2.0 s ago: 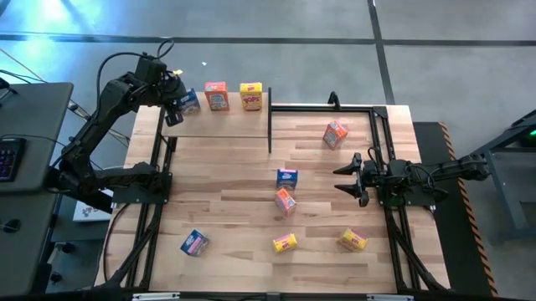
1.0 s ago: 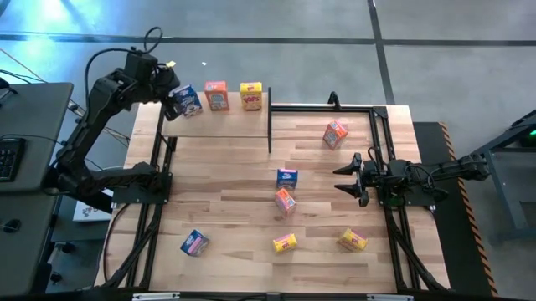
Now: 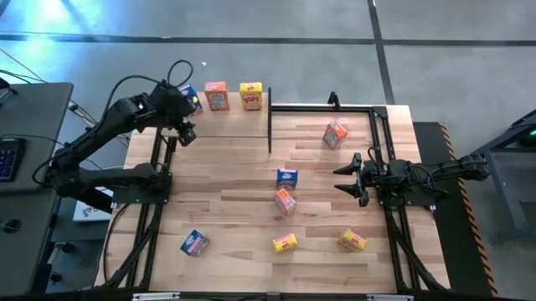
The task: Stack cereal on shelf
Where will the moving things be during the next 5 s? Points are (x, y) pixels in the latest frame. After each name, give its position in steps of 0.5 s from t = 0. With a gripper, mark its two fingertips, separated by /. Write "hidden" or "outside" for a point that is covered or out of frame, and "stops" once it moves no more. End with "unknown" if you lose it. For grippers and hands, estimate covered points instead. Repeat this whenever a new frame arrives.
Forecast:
robot's left gripper: (189, 116)/(195, 125) (190, 119)/(197, 127) (184, 114)/(192, 122) (180, 111)/(188, 119) (177, 109)/(186, 116) (184, 121)/(192, 128) (187, 113)/(195, 120) (182, 110)/(191, 117) (184, 111)/(193, 118) (192, 115)/(200, 123) (210, 121)/(216, 130)

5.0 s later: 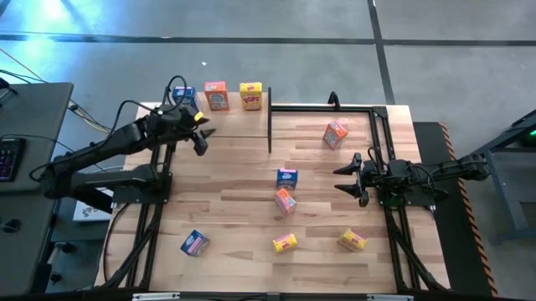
robot's left gripper: (210, 121)/(216, 130) (219, 126)/(223, 137) (224, 133)/(228, 143) (235, 142)/(237, 153) stops
robot's right gripper: (334, 186)/(333, 173) (334, 186)/(333, 173) (334, 186)/(333, 173) (339, 187)/(335, 174) (345, 182)/(340, 169) (353, 175)/(345, 158) (327, 186)/(320, 166) (305, 213)/(298, 194) (297, 238)/(290, 218) (295, 251)/(287, 232) (292, 252)/(285, 233)

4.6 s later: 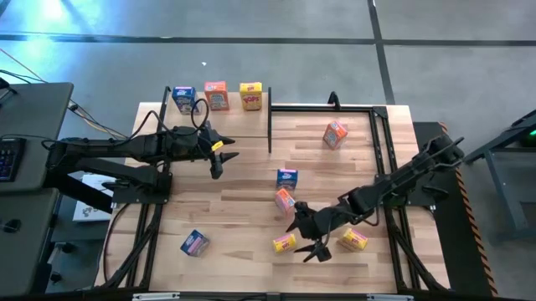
yellow cereal box: (285, 243) (285, 243) (285, 243) (283, 243) (278, 240) (270, 218) (265, 199) (264, 188) (262, 178) (260, 168) (262, 161)
robot's left gripper: (235, 142)/(239, 153) (235, 142)/(239, 153) (235, 142)/(239, 153) (235, 142)/(239, 153) (235, 142)/(239, 153) (235, 140)/(239, 151) (235, 140)/(239, 151) (233, 133)/(238, 144) (234, 133)/(239, 143) (234, 131)/(240, 144) (238, 140)/(240, 156)
robot's right gripper: (294, 252)/(287, 233) (291, 252)/(285, 234) (290, 249)/(286, 235) (289, 246)/(286, 237) (281, 242)/(279, 233) (272, 221)/(270, 212) (267, 199)/(267, 190) (267, 187)/(268, 179) (264, 179)/(264, 171) (265, 168)/(265, 159) (266, 159)/(267, 151)

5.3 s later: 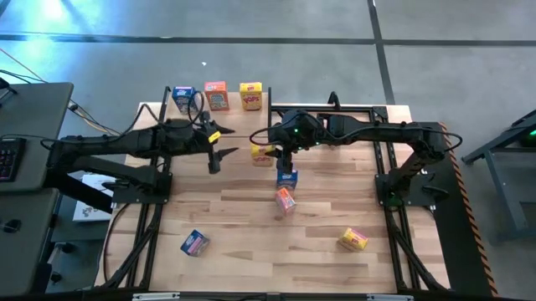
yellow cereal box: (263, 155) (263, 155) (263, 155) (263, 155) (262, 155) (262, 155) (262, 155) (261, 155) (259, 150) (253, 133) (249, 118)
robot's left gripper: (235, 131)/(239, 147) (240, 129)/(242, 145) (249, 134)/(251, 149) (257, 138)/(258, 153) (259, 139)/(259, 154) (259, 142)/(259, 151) (259, 143)/(259, 152) (258, 143)/(258, 152) (256, 140)/(257, 148) (249, 122)/(250, 130) (245, 108)/(246, 116)
robot's right gripper: (266, 154)/(268, 146) (266, 153)/(267, 145) (266, 153)/(267, 145) (266, 153)/(268, 145) (266, 153)/(267, 145) (265, 153)/(266, 146) (265, 152)/(267, 145) (266, 152)/(268, 142) (269, 150)/(271, 135) (282, 150)/(284, 134) (284, 152)/(284, 136)

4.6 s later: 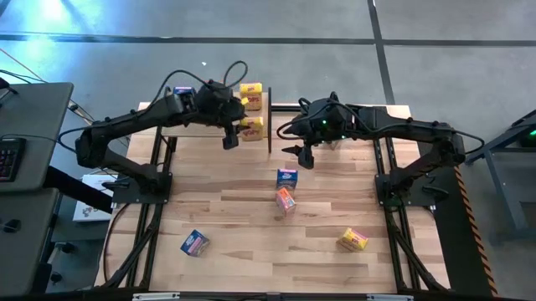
yellow cereal box: (252, 129) (249, 115) (250, 112) stops
robot's left gripper: (248, 118)/(249, 127) (245, 105)/(246, 114) (245, 102)/(246, 110) stops
robot's right gripper: (283, 150)/(284, 134) (284, 153)/(285, 137) (292, 159)/(292, 144) (312, 169)/(312, 154) (320, 178)/(319, 164) (325, 182)/(324, 168) (330, 181)/(328, 167) stops

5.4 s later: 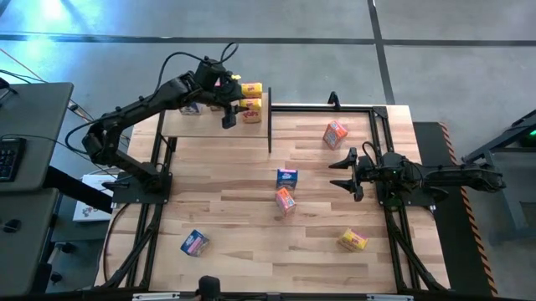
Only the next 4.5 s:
robot's left gripper: (247, 100)/(248, 109) (246, 99)/(247, 109) (246, 97)/(247, 110) (241, 94)/(243, 107) (248, 119)/(249, 133) (271, 151)/(270, 165) (281, 166)/(280, 179) (287, 172)/(285, 185) (286, 165)/(285, 182) (287, 165)/(286, 182)

